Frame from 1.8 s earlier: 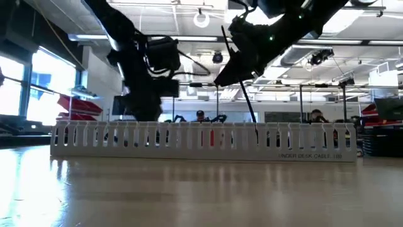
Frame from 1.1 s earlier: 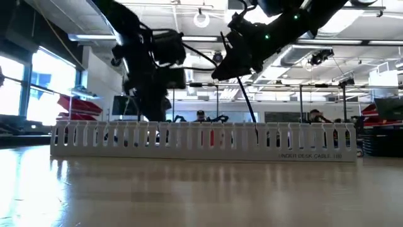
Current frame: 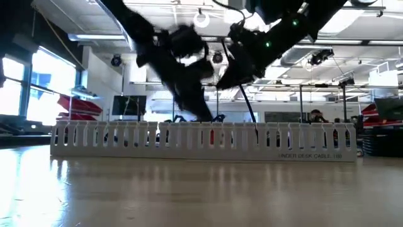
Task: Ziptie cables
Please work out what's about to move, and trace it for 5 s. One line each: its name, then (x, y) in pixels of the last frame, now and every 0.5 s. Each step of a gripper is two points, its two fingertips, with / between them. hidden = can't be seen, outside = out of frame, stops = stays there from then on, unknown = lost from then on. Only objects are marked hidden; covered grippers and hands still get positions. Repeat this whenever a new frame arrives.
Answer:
black zip tie: (242, 89) (227, 86) (207, 113) (215, 120) (220, 118) (223, 114) (225, 109) (230, 117) (230, 120) (233, 121) (239, 106)
left gripper: (213, 128)/(209, 127) (138, 117)/(134, 115) (118, 137)/(115, 136) (127, 139)/(123, 137) (131, 112)/(128, 110) (135, 90)/(132, 88) stops
right gripper: (219, 90)/(216, 86) (199, 107)/(195, 101) (167, 131)/(164, 127) (183, 136)/(179, 132) (188, 135)/(185, 131) (192, 131)/(189, 127) (201, 127)/(203, 124) (213, 137)/(221, 133) (211, 138)/(219, 135) (213, 141)/(218, 138) (213, 130)/(216, 128)

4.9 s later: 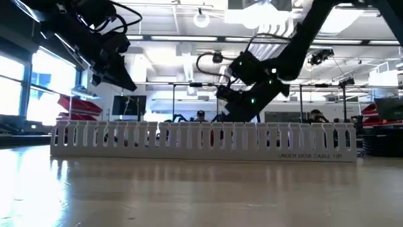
long grey duct cover: hidden (245, 89) (249, 35) (234, 40) (204, 98) (201, 105) (200, 110) (204, 113) (207, 113) (208, 111) (208, 108)
black zip tie: (238, 110) (245, 93) (249, 87) (248, 91) stops
left gripper: (136, 90)/(133, 88) (140, 85)/(137, 83) (142, 59)/(140, 56) (135, 26)/(133, 24) (118, 40)/(118, 37) (116, 61)/(119, 58) (110, 63)/(113, 60) (107, 65)/(110, 61) (104, 69)/(107, 65) (100, 71)/(103, 67) (93, 77)/(97, 73)
right gripper: (215, 136)/(218, 134) (221, 87)/(227, 85) (237, 31)/(243, 32) (223, 34)/(232, 37) (191, 98)/(202, 96) (186, 105)/(198, 104) (182, 111)/(195, 110) (185, 116)/(198, 114) (185, 117)/(198, 114) (184, 113)/(197, 112) (183, 109)/(196, 109)

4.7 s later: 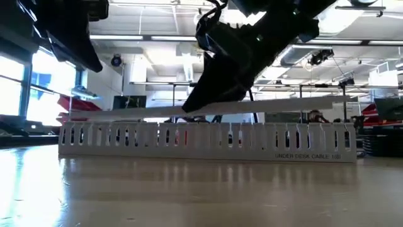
slotted grey cable duct: (208, 141) (210, 141) (210, 141) (210, 141) (210, 141) (212, 141) (212, 141) (215, 140) (218, 139) stops
long grey duct cover: (208, 108) (208, 107) (211, 108) (210, 106) (213, 108) (213, 108) (215, 110) (215, 91) (215, 71) (214, 62) (210, 82)
left gripper: (98, 72)/(101, 68) (90, 80)/(94, 77) (86, 84)/(89, 81) (80, 96)/(84, 93) (77, 117)/(81, 115) (81, 115)/(85, 112) (87, 120)/(91, 117) (88, 113)/(92, 110) (90, 105)/(93, 102) (91, 99)/(95, 96) (92, 95)/(96, 91)
right gripper: (183, 110)/(196, 110) (183, 109)/(196, 109) (185, 109)/(197, 111) (183, 106)/(196, 108) (186, 110)/(198, 112) (186, 110)/(200, 113) (189, 112)/(201, 115) (192, 93)/(207, 96) (194, 74)/(213, 77) (198, 66)/(216, 64) (184, 86)/(198, 94)

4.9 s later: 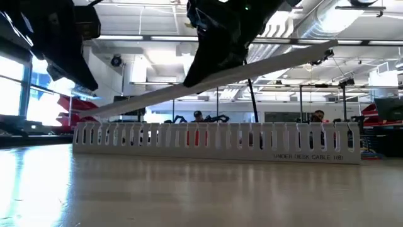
slotted grey cable duct: (218, 141) (220, 141) (220, 141) (221, 141) (223, 141) (226, 141) (229, 141) stops
long grey duct cover: (210, 81) (207, 87) (212, 84) (213, 85) (215, 84) (216, 86) (218, 87) stops
black zip tie: (252, 91) (253, 91) (253, 91) (254, 91) (256, 91) (257, 91) (259, 91) stops
left gripper: (94, 91)/(98, 87) (85, 112)/(89, 108) (96, 113)/(100, 110) (89, 118)/(94, 115) (88, 120)/(93, 117) (97, 111)/(101, 108) (106, 103)/(110, 100) (111, 97)/(115, 94) (99, 110)/(103, 108) (85, 110)/(89, 107) (74, 121)/(78, 118)
right gripper: (185, 85)/(199, 93) (178, 91)/(194, 100) (181, 90)/(197, 100) (182, 91)/(199, 102) (183, 91)/(200, 102) (183, 92)/(200, 103) (183, 93)/(201, 104) (185, 93)/(202, 104) stops

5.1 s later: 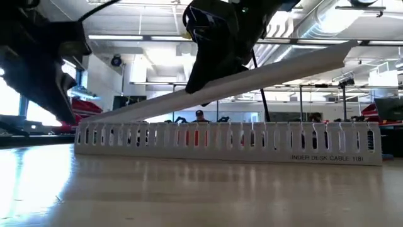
slotted grey cable duct: (229, 141) (234, 142) (234, 142) (234, 142) (237, 142) (237, 142) (237, 142) (236, 142) stops
long grey duct cover: (220, 86) (222, 88) (252, 51) (268, 56) (252, 48) (241, 69) (229, 90) (229, 105) (234, 110) (230, 107) (227, 107)
black zip tie: (262, 91) (265, 91) (275, 88) (281, 88) stops
left gripper: (72, 124)/(76, 121) (84, 134)/(88, 131) (72, 134)/(82, 125) (88, 147)/(99, 122) (93, 140)/(101, 123) (93, 142)/(98, 125) (92, 144)/(94, 128) (88, 147)/(91, 129) (79, 144)/(87, 126) (78, 148)/(82, 130) (75, 150)/(79, 132)
right gripper: (187, 92)/(205, 105) (190, 93)/(205, 105) (233, 53)/(238, 65) (249, 57)/(254, 70) (241, 45)/(239, 60) (225, 69)/(228, 80) (210, 92)/(217, 100) (209, 107)/(217, 113) (213, 112)/(220, 119) (207, 108)/(214, 116) (205, 107)/(213, 113)

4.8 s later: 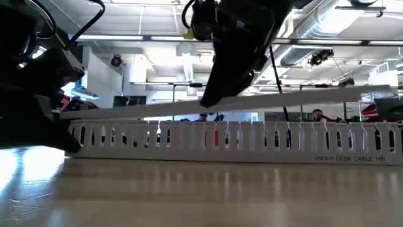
slotted grey cable duct: (234, 142) (233, 142) (231, 142) (229, 142) (229, 142) (222, 139) (221, 140) (222, 141) stops
long grey duct cover: (227, 105) (227, 110) (228, 115) (223, 130) (222, 134) (215, 131) (215, 135) (217, 139) (216, 137) (212, 131) (213, 101)
black zip tie: (280, 89) (279, 93) (277, 97) (276, 93) (274, 92) (268, 93) (266, 94) stops
left gripper: (77, 150)/(79, 132) (73, 150)/(78, 131) (69, 149)/(77, 130) (70, 126)/(92, 119) (95, 103)/(102, 99) (109, 85)/(111, 81) (112, 92)/(114, 88) (113, 102)/(116, 98) (116, 101)/(119, 98) (120, 96)/(123, 93) (122, 96)/(129, 92)
right gripper: (203, 105)/(210, 113) (208, 108)/(216, 112) (214, 112)/(222, 111) (214, 114)/(221, 116) (218, 124)/(223, 120) (220, 126)/(224, 120) (216, 119)/(221, 121) (214, 120)/(219, 124) (215, 127)/(220, 127) (213, 121)/(219, 120) (207, 93)/(214, 95)

